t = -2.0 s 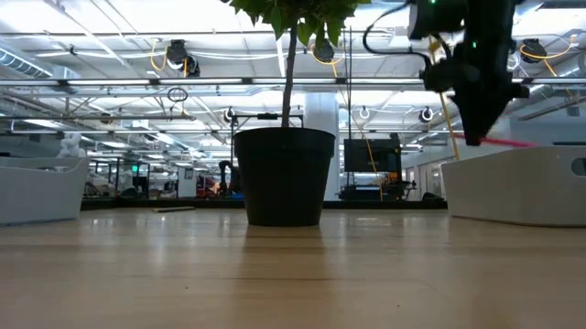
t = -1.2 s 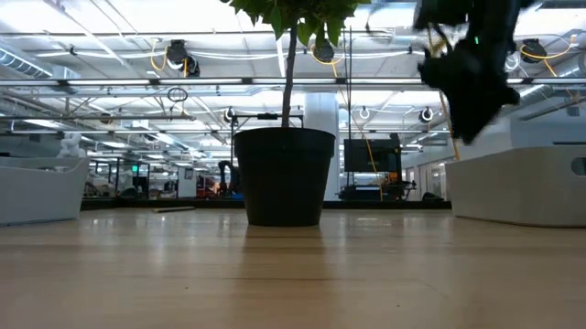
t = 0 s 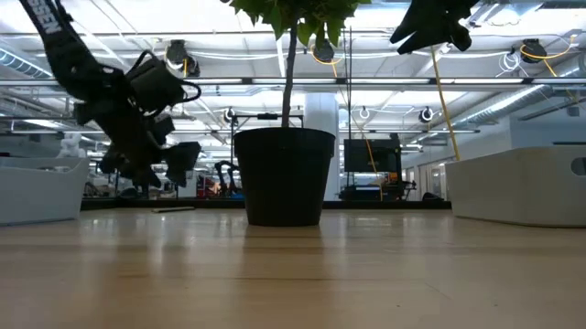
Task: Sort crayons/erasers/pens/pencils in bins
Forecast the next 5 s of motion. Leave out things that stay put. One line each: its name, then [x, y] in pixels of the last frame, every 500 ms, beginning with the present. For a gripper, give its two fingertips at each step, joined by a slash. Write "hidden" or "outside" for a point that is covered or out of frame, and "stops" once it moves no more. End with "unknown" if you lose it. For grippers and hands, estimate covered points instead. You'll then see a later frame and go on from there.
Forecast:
dark pen: [174, 209] [174, 209] [171, 210] [174, 206] [218, 92] hidden hidden hidden hidden hidden hidden
robot's left gripper: [165, 186]/[188, 185] [165, 211]/[188, 213] [171, 226]/[176, 227] [183, 211]/[185, 211] [227, 107]/[228, 106] outside outside outside outside outside outside
robot's right gripper: [394, 42]/[401, 51] [393, 41]/[401, 51] [385, 27]/[392, 38] outside/[377, 6] outside/[379, 8] outside outside outside outside outside [446, 53]/[447, 53]

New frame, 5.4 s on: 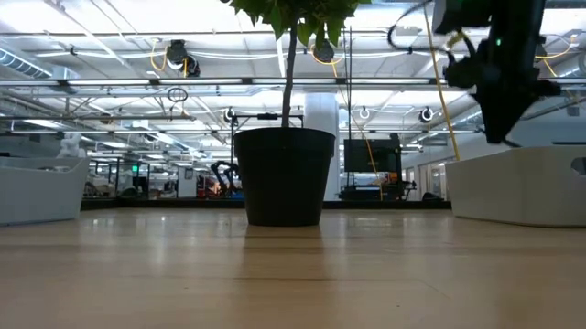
robot's left gripper: outside outside outside [169, 41]/[168, 39] [137, 27]/[135, 25] [121, 43]/[119, 41] [127, 71]/[124, 69] stops
robot's right gripper: [499, 139]/[500, 140] [502, 159]/[506, 159] [402, 14]/[402, 15] outside outside [475, 7]/[473, 9] [488, 5]/[486, 8] [476, 40]/[474, 41] [471, 57]/[469, 58] [466, 91]/[464, 92] [465, 91]/[464, 92]

